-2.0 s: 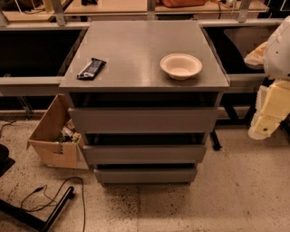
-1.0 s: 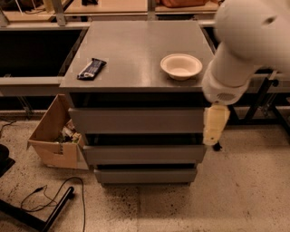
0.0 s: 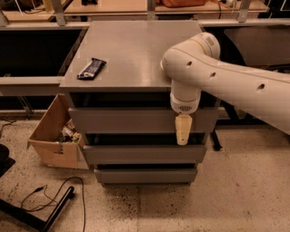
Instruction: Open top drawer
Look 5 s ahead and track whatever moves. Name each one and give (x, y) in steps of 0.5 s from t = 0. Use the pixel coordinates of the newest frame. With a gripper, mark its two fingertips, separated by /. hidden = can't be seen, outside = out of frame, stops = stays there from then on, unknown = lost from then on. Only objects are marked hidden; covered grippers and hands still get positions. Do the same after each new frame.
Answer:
robot gripper: (182, 144)/(180, 104) (175, 145)/(174, 107) (168, 140)/(169, 115) (166, 133)/(167, 121) (168, 126)/(168, 120) (169, 123)/(169, 119) (168, 126)/(168, 121) (168, 126)/(168, 120) (165, 127)/(166, 114) (166, 135)/(167, 114) (166, 143)/(168, 113)

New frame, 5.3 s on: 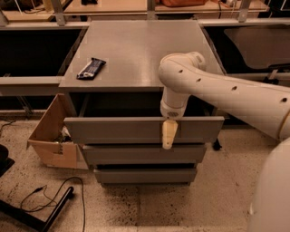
grey top drawer: (144, 120) (144, 120) (144, 120) (144, 126) (144, 128) (144, 129) (144, 135) (144, 141) (145, 145) (145, 148) (145, 150)
robot gripper: (167, 148)/(169, 112) (165, 147)/(167, 117) (164, 146)/(165, 121) (166, 146)/(167, 134) (167, 147)/(167, 139) (167, 149)/(168, 142) (175, 164)/(174, 157) (179, 172)/(178, 166) (181, 179)/(179, 172) (183, 185)/(181, 178) (185, 189)/(183, 181)

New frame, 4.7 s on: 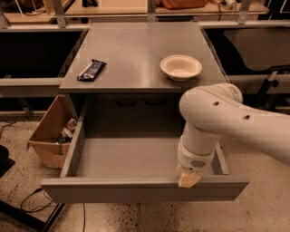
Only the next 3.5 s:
grey top drawer: (145, 149) (145, 151) (145, 152) (146, 154) stops
robot gripper: (184, 187)/(182, 180) (185, 190)/(184, 182) (187, 194)/(185, 186) (189, 199)/(187, 191) (191, 203)/(188, 194) (190, 203)/(188, 194) (190, 203)/(188, 194) (199, 218)/(190, 173)

